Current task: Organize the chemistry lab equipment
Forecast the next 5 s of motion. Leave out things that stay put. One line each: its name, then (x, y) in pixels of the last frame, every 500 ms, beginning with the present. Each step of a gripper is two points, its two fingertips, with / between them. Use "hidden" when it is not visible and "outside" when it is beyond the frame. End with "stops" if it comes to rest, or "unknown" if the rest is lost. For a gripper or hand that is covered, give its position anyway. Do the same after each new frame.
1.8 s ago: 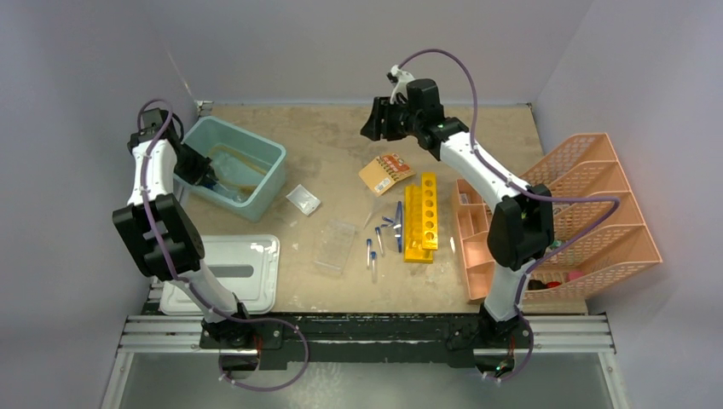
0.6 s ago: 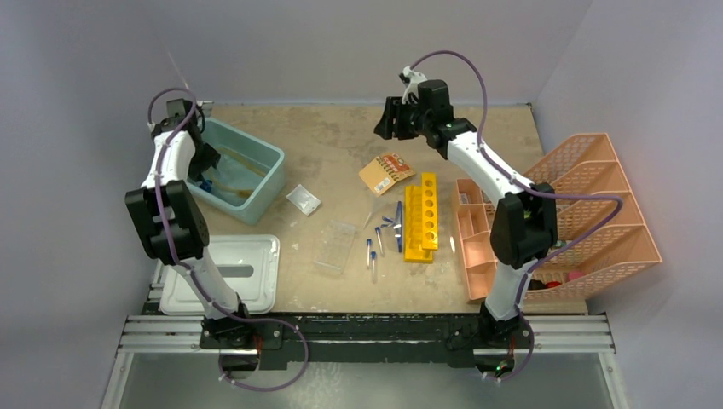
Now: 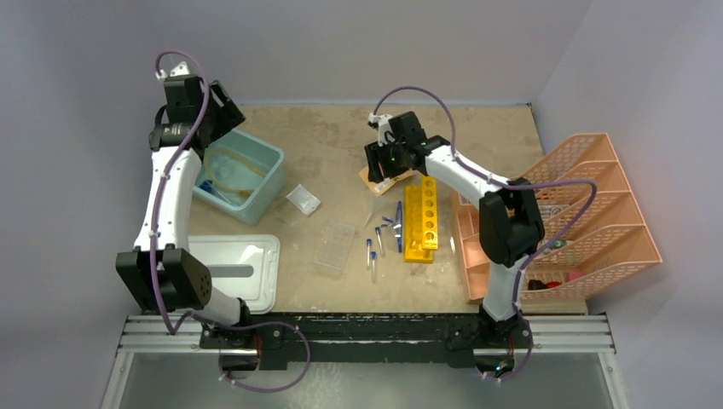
clear plastic pipette: (369, 216) (369, 216) (366, 209) (355, 188) (352, 180) (349, 177) (310, 161) (260, 167) hidden hidden (251, 179)
robot's left gripper: (219, 130)/(242, 115) (277, 148)/(299, 138) (314, 170)/(334, 163) (345, 188)/(355, 187) (346, 188)/(356, 189) (349, 190)/(351, 190) (305, 165)/(307, 165) (246, 163)/(248, 161) (250, 175)/(252, 173) (254, 180)/(259, 176) (245, 163)/(255, 154)
robot's right gripper: (370, 178)/(384, 172) (373, 197)/(376, 196) (365, 191)/(365, 191) (351, 172)/(351, 172) (350, 169)/(350, 169) (348, 163)/(348, 163) (351, 151)/(362, 147) (361, 146)/(375, 143) (363, 151)/(378, 148) (364, 151)/(379, 147) (371, 159)/(387, 154)

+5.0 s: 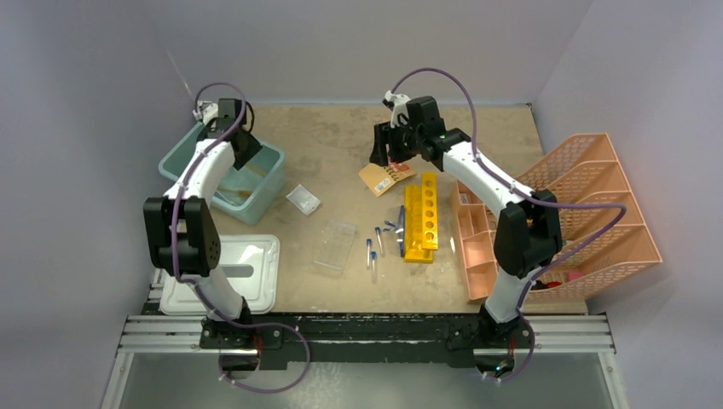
small white packet: (303, 200) (303, 200) (303, 200) (301, 199) (299, 198) (298, 198) (298, 198) (298, 198) (300, 188) (313, 159) (327, 129)
robot's left gripper: (244, 161)/(254, 152) (225, 130)/(240, 118) (214, 153)/(230, 141) (212, 158)/(228, 145) (215, 160)/(231, 147) (217, 160)/(233, 148) (218, 160)/(234, 148) (220, 160)/(236, 148) (228, 156)/(245, 142) (276, 144)/(288, 128) (324, 133)/(326, 113)
robot's right gripper: (371, 159)/(387, 154) (326, 183)/(343, 174) (316, 202)/(332, 198) (312, 207)/(320, 206) (310, 201)/(316, 202) (311, 195)/(313, 196) (307, 198)/(314, 199) (306, 199)/(310, 201) (324, 195)/(324, 195) (350, 130)/(350, 130) (343, 119)/(343, 119)

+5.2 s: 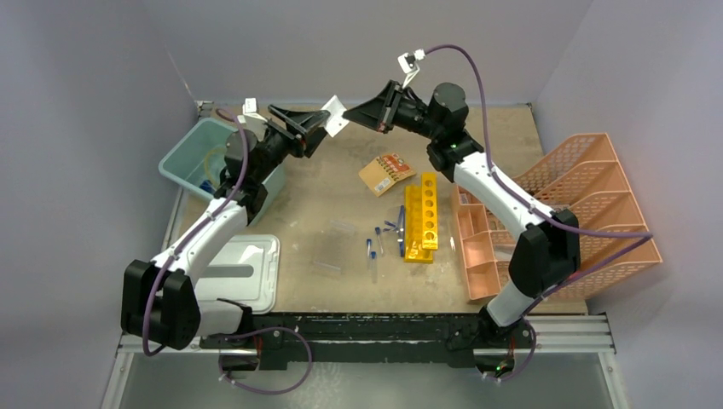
small white packet: (333, 115) (322, 113) (282, 132) (238, 173) (235, 179) (232, 176) (232, 176) hidden hidden hidden hidden
robot's left gripper: (327, 126)/(327, 112) (325, 106)/(324, 105) (250, 114)/(251, 112) (244, 168)/(245, 167) (247, 169)/(253, 162) (228, 159)/(239, 146) (264, 130)/(279, 119) (295, 149)/(310, 142) (294, 153)/(310, 145) stops
robot's right gripper: (344, 114)/(344, 114) (345, 119)/(345, 119) (356, 128)/(368, 128) (361, 145)/(376, 144) (358, 146)/(373, 144) (363, 144)/(378, 142) (360, 181)/(370, 176) (379, 209)/(394, 204) (379, 217)/(403, 212) stops

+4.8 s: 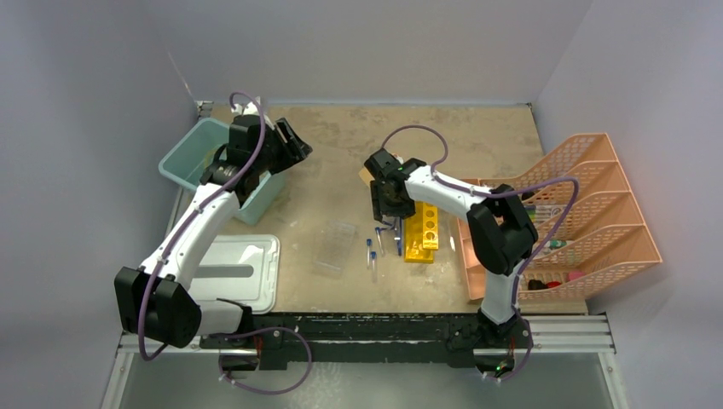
blue-framed safety glasses: (394, 226) (393, 226) (390, 218) (384, 196) (377, 175) (373, 163) (372, 157) (371, 151) (369, 146) (364, 142) (355, 138)
robot's left gripper: (294, 157)/(310, 149) (294, 157)/(310, 149) (294, 160)/(310, 152) (295, 169)/(311, 161) (324, 177)/(339, 168) (357, 174)/(371, 166) (361, 168)/(373, 160) (345, 158)/(354, 151) (364, 159)/(369, 152) (369, 154)/(369, 154) (367, 151)/(368, 150)
robot's right gripper: (381, 220)/(401, 217) (381, 220)/(398, 217) (378, 214)/(396, 211) (380, 207)/(393, 206) (369, 154)/(381, 156) (355, 131)/(365, 137) (356, 133)/(364, 139) (358, 123)/(365, 129) (355, 114)/(360, 120) (353, 111)/(357, 118) (357, 104)/(365, 120)

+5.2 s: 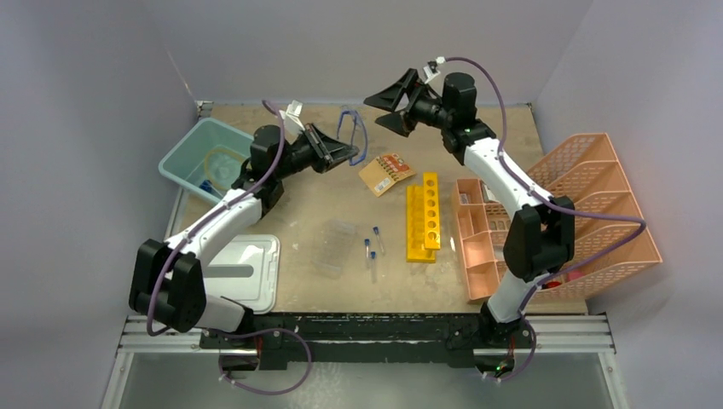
blue-framed safety glasses: (352, 137) (297, 149) (246, 161) (255, 170) (250, 174) (247, 173) stops
robot's left gripper: (356, 150)/(356, 149) (278, 149)/(279, 148) (243, 168)/(244, 166) (251, 170)/(252, 168) (252, 179)/(260, 167) (233, 166)/(246, 147) (269, 141)/(289, 128) (309, 160)/(336, 154) (298, 184)/(323, 178) stops
robot's right gripper: (367, 101)/(377, 119) (384, 125)/(399, 141) (391, 147)/(409, 161) (387, 146)/(406, 160) (388, 145)/(407, 158) (389, 145)/(408, 158) (417, 141)/(442, 147) (387, 188)/(408, 183) (374, 228)/(389, 221) (373, 236)/(385, 231) (377, 230)/(381, 229)

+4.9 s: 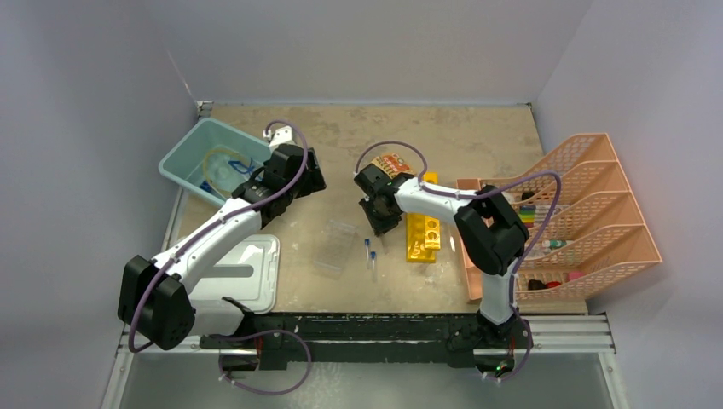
blue-capped test tube: (380, 240) (377, 225) (377, 225) (377, 225) (376, 221) (374, 205) (369, 162) (366, 163) (365, 167) stops
robot's left gripper: (297, 183)/(321, 177) (315, 182)/(338, 178) (314, 180)/(335, 174) (301, 182)/(323, 174) (301, 182)/(323, 174) (317, 185)/(337, 179) (357, 172)/(369, 170) (364, 168)/(366, 167) (364, 170)/(366, 171) (361, 174)/(363, 175) (361, 178)/(362, 179)
robot's right gripper: (377, 234)/(382, 231) (375, 190)/(379, 189) (371, 172)/(383, 170) (372, 221)/(383, 216) (374, 216)/(376, 216) (373, 195)/(375, 195) (366, 149)/(368, 149) (360, 151)/(362, 151) (359, 150)/(372, 152) (361, 161)/(369, 163) (363, 165)/(365, 166)

